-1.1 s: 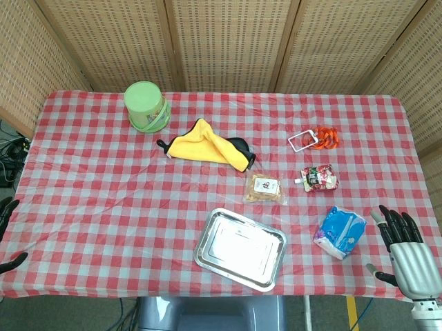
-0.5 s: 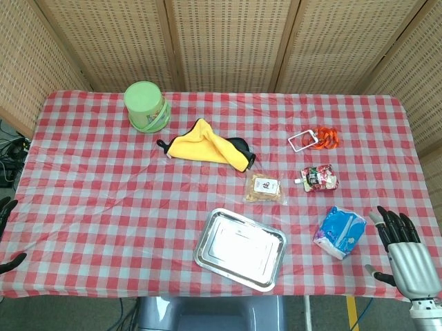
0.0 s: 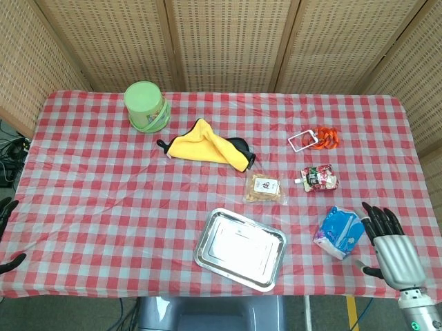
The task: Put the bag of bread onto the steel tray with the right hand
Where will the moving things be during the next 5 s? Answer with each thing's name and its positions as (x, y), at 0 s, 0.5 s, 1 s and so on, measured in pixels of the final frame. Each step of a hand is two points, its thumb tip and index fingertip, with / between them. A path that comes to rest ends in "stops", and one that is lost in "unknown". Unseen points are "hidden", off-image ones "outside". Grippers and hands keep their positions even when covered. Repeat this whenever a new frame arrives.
clear bag of bread: (264, 188) (264, 188) (264, 188) (264, 188) (264, 188) (264, 188) (267, 195) (257, 198) (242, 223) (232, 245) (220, 251)
left robot hand: (25, 255)/(17, 201) (23, 253)/(17, 200) (26, 252)/(20, 200) (26, 251)/(21, 199) (28, 252)/(23, 199) (29, 252)/(26, 200) (30, 253)/(27, 201) stops
right robot hand: (356, 262)/(356, 210) (305, 236)/(292, 183) (271, 226)/(255, 181) (263, 212)/(250, 171) (264, 213)/(253, 174) (261, 210)/(251, 172) (262, 208)/(254, 179) (253, 211)/(245, 181) (243, 237)/(230, 205) (240, 257)/(223, 224) (251, 250)/(231, 214)

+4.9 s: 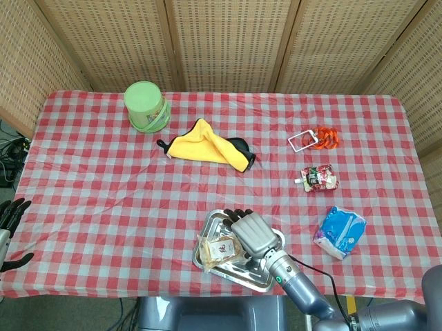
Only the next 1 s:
right robot hand: (246, 257)/(225, 221) (270, 223)/(256, 183) (320, 225)/(317, 179)

